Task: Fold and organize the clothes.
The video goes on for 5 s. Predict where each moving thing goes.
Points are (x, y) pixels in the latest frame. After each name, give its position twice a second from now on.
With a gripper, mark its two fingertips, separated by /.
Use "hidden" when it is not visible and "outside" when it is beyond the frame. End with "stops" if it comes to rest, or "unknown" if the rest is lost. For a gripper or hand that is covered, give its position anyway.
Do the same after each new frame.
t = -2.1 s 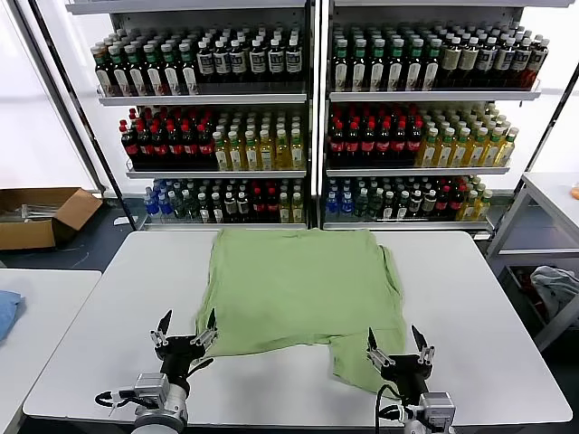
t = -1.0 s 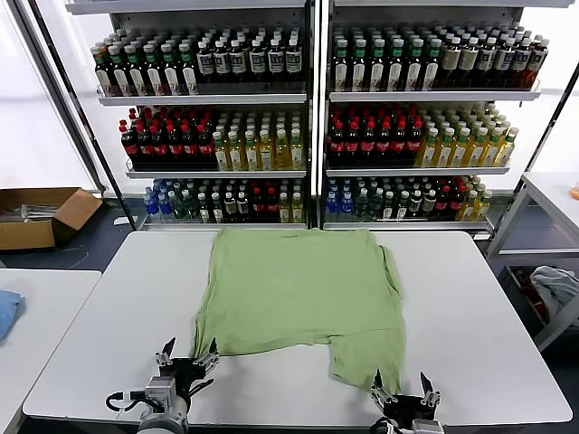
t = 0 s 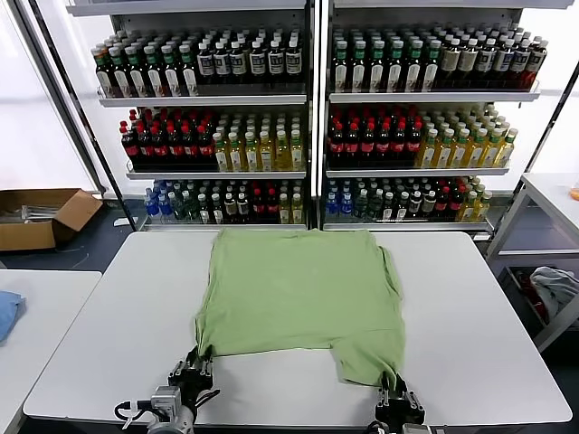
green polo shirt: (305, 296) (304, 291) (302, 287) (300, 273) (299, 269) (299, 269) (299, 269) (299, 269) (299, 269) (299, 269) (299, 277)
robot's left gripper: (196, 354)/(210, 353) (208, 346)/(210, 346) (210, 311)/(211, 311) (205, 280)/(207, 280) (209, 276)/(211, 275) (201, 280)/(219, 278) (190, 288)/(223, 285) (186, 293)/(219, 291) (186, 295)/(219, 294) (195, 301)/(211, 301) (204, 305)/(206, 305)
robot's right gripper: (395, 377)/(388, 376) (391, 349)/(389, 348) (388, 302)/(385, 302) (381, 268)/(378, 268) (374, 258)/(370, 258) (380, 256)/(357, 254) (407, 273)/(373, 270) (418, 289)/(383, 286) (411, 297)/(383, 294) (397, 301)/(388, 301) (397, 302)/(395, 302)

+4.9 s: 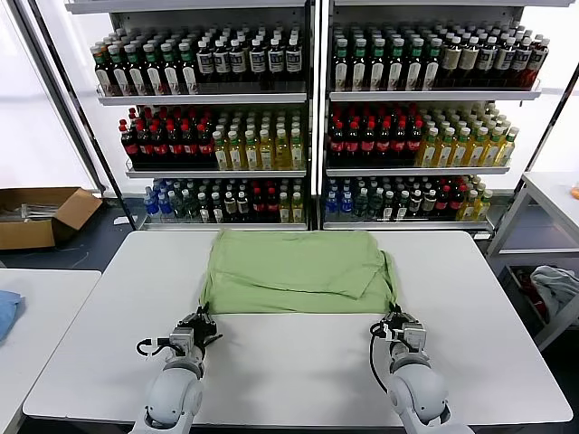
green polo shirt: (299, 273) (301, 294) (306, 322) (307, 327) (307, 327) (307, 327) (307, 327) (304, 327) (302, 327) (299, 326) (296, 326)
robot's left gripper: (204, 304)/(206, 304) (195, 314)/(197, 314) (186, 362)/(188, 362) (167, 345)/(192, 344) (174, 289)/(214, 291) (196, 264)/(228, 269) (198, 263)/(228, 267) (199, 268)/(228, 272) (208, 276)/(225, 278) (216, 282)/(217, 282) (211, 264)/(213, 264)
robot's right gripper: (397, 302)/(394, 302) (406, 334)/(403, 333) (425, 378)/(415, 377) (461, 351)/(423, 343) (421, 264)/(383, 267) (396, 228)/(365, 231) (384, 236)/(356, 237) (376, 244)/(348, 245) (370, 254)/(353, 255) (362, 258)/(360, 258) (365, 236)/(363, 236)

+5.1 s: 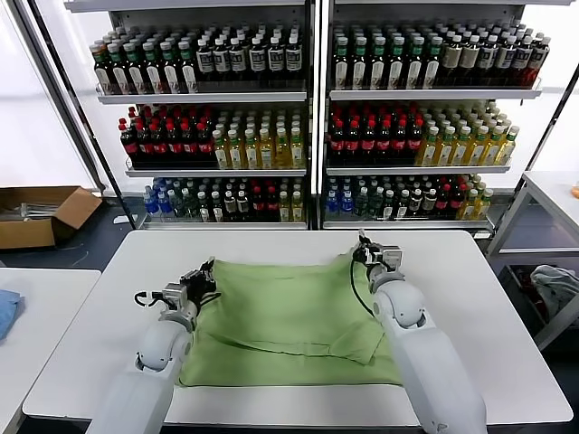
green polo shirt: (296, 325) (292, 328) (293, 342) (295, 346) (297, 347) (298, 347) (298, 347) (290, 347) (281, 346) (266, 344) (231, 340)
robot's left gripper: (210, 261)/(212, 261) (200, 268)/(202, 268) (199, 298)/(201, 298) (202, 320)/(204, 320) (198, 322)/(206, 323) (183, 318)/(213, 322) (177, 325)/(214, 325) (178, 337)/(210, 334) (191, 342)/(203, 341) (157, 330)/(159, 330) (41, 297)/(44, 296)
robot's right gripper: (367, 234)/(364, 234) (379, 257)/(376, 257) (394, 298)/(391, 298) (396, 320)/(394, 320) (404, 333)/(393, 332) (419, 320)/(384, 319) (421, 311)/(381, 309) (419, 308)/(378, 306) (424, 303)/(382, 302) (424, 299)/(382, 298) (420, 299)/(378, 297)

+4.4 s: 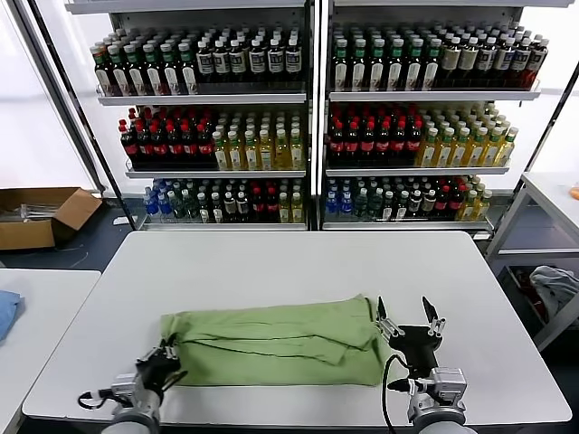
green polo shirt: (273, 345) (238, 341) (202, 336) (191, 335) (195, 335) stops
robot's left gripper: (175, 334)/(177, 334) (49, 304)/(52, 303) (102, 292)/(105, 292) (185, 304)/(188, 304) (222, 311)/(224, 312) (238, 320)/(254, 322) (255, 313)/(291, 318) (170, 290)/(208, 290) (135, 303)/(172, 301) (135, 318)/(170, 316) (140, 327)/(172, 324)
robot's right gripper: (426, 300)/(384, 299) (419, 298)/(377, 297) (428, 303)/(385, 300) (431, 311)/(389, 308) (428, 318)/(385, 315) (427, 319)/(385, 317) (422, 320)/(381, 318) (410, 311)/(370, 311) (406, 306)/(366, 306) (402, 308)/(363, 308) (401, 309)/(361, 310)

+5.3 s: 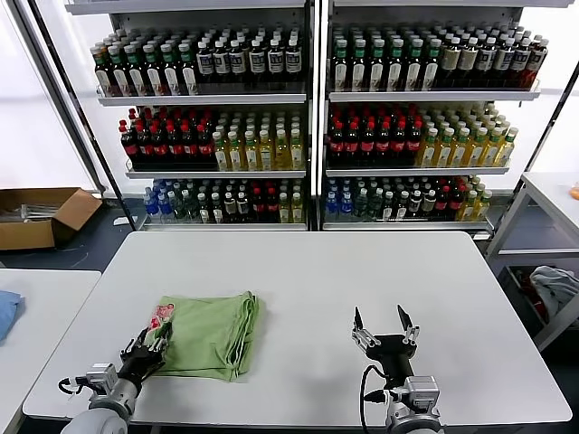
green polo shirt: (197, 335) (158, 327) (119, 319) (119, 315) (176, 317) (233, 318) (259, 326) (266, 330) (266, 330) (285, 327) (317, 322)
robot's left gripper: (149, 328)/(169, 326) (152, 322)/(154, 322) (58, 298)/(61, 297) (108, 284)/(111, 285) (246, 312)/(248, 313) (280, 302)/(283, 303) (280, 289)/(304, 292) (229, 287)/(266, 289) (200, 288)/(238, 287) (191, 293)/(229, 291) (192, 294)/(230, 291)
robot's right gripper: (401, 308)/(361, 309) (402, 305)/(361, 305) (400, 304)/(360, 305) (410, 309)/(369, 308) (418, 318)/(377, 315) (415, 322)/(375, 320) (398, 325)/(360, 321) (360, 327)/(326, 321) (334, 332)/(308, 327) (321, 330)/(314, 329) (360, 318)/(357, 318)

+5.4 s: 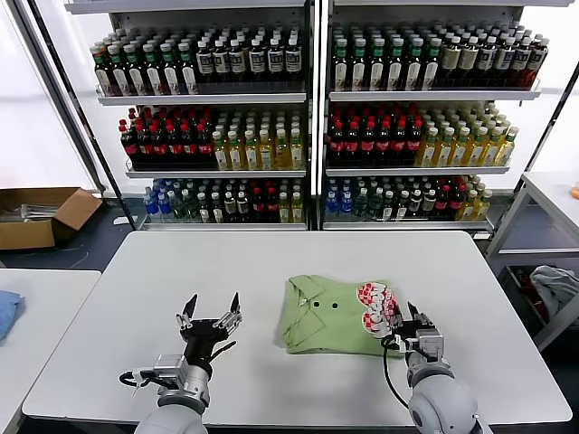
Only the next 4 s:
robot's left gripper: (196, 296)/(235, 294) (196, 300)/(234, 298) (198, 303)/(236, 301) (198, 306)/(236, 304) (200, 304)/(238, 302) (201, 308)/(239, 306) (201, 309)/(239, 307) (186, 299)/(226, 295) (175, 295)/(216, 290)
robot's right gripper: (408, 306)/(396, 306) (392, 288)/(359, 291) (369, 296)/(335, 295) (363, 306)/(331, 304) (380, 288)/(346, 286) (392, 299)/(360, 292) (394, 304)/(362, 294) (432, 287)/(393, 285) (438, 296)/(396, 295)

